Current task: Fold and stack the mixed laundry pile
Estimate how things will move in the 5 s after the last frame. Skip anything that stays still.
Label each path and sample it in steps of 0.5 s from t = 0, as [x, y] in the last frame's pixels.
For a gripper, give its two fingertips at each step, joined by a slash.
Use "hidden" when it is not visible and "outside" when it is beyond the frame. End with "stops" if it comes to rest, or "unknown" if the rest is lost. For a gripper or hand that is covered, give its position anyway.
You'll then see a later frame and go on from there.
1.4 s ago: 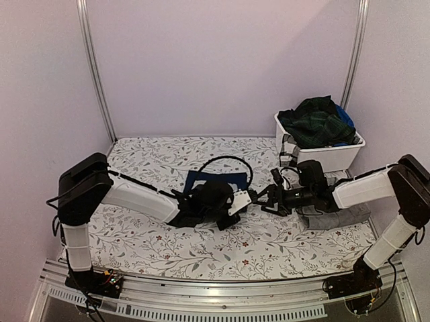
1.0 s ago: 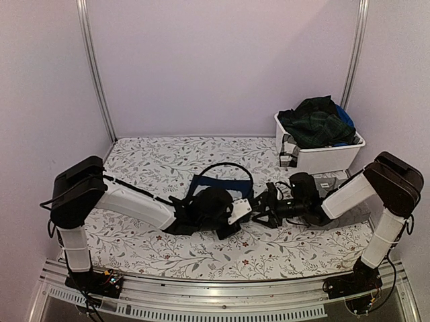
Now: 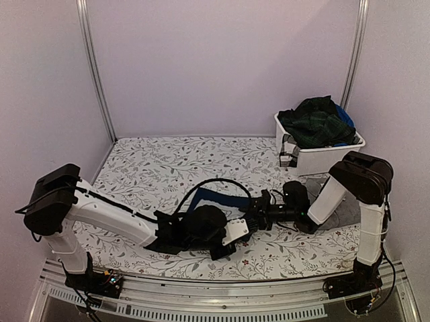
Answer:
navy blue T-shirt: [219, 213] [248, 200] [276, 186] [277, 175] [235, 195] [209, 213] [209, 213] [209, 220] [208, 237] stops
robot's left gripper: [240, 239]/[240, 239] [232, 229]/[237, 244] [188, 194]/[204, 206] [163, 187]/[180, 195] [144, 185]/[160, 186] [137, 193]/[151, 188] [171, 223]/[179, 222] [169, 209]/[175, 207] [167, 189]/[175, 187] [178, 202]/[185, 202] [184, 203]/[190, 204]
robot's right gripper: [240, 209]/[243, 218] [238, 209]/[239, 210] [255, 181]/[256, 181] [276, 156]/[278, 156] [197, 213]/[198, 212] [178, 212]/[187, 211] [212, 189]/[220, 188] [223, 226]/[230, 224] [234, 220]/[242, 218] [236, 226]/[245, 222] [241, 226]/[243, 225]

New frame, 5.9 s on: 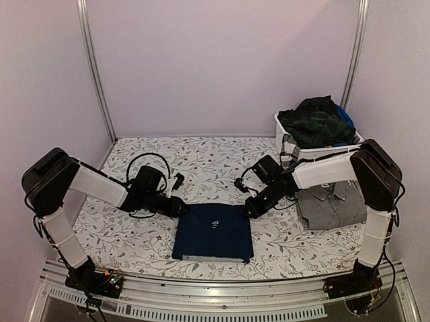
navy blue T-shirt: [214, 232] [214, 230] [216, 226] [216, 223] [216, 223] [216, 223] [216, 223] [216, 224] [217, 224] [232, 222] [252, 219]
robot's left gripper: [186, 210]/[190, 211] [186, 201]/[186, 201] [185, 205]/[185, 205] [184, 184]/[194, 188] [237, 225]/[241, 235] [248, 241]/[250, 249] [248, 242]/[248, 243] [249, 236]/[249, 236] [249, 237]/[249, 237] [248, 236]/[248, 238] [235, 215]/[245, 235]
robot's right gripper: [245, 215]/[245, 215] [247, 211]/[247, 211] [244, 204]/[246, 203] [248, 188]/[264, 183] [265, 208]/[278, 210] [266, 217]/[277, 224] [262, 220]/[272, 229] [249, 224]/[258, 235] [238, 222]/[246, 232] [235, 222]/[236, 223] [256, 217]/[257, 217]

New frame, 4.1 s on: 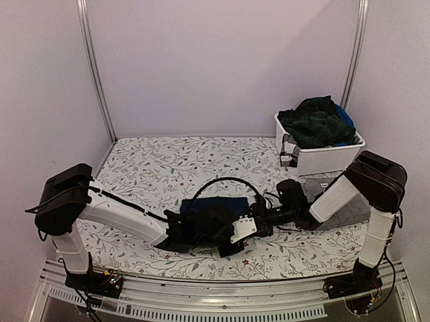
navy blue T-shirt: [217, 225] [237, 222] [258, 219] [277, 214] [291, 202] [306, 190] [310, 196] [314, 202] [321, 203] [329, 200] [331, 199]
folded grey collared shirt: [331, 204] [331, 204] [331, 204] [331, 204] [331, 204] [331, 204] [331, 204] [331, 204] [334, 202] [339, 198] [339, 198]
robot's left gripper: [249, 236]/[249, 236] [244, 230]/[248, 242] [232, 213]/[244, 235] [229, 208]/[243, 235] [224, 207]/[238, 233] [221, 205]/[235, 232] [219, 204]/[234, 230] [218, 203]/[233, 230] [218, 203]/[233, 230] [219, 203]/[233, 230] [212, 200]/[229, 224]
robot's right gripper: [236, 220]/[242, 229] [236, 224]/[237, 224] [267, 214]/[268, 214] [294, 198]/[295, 198] [310, 182]/[311, 182] [312, 173]/[314, 173] [319, 172]/[320, 171] [327, 183]/[328, 182] [342, 190]/[342, 189] [345, 186]/[352, 181] [348, 177]/[365, 167]

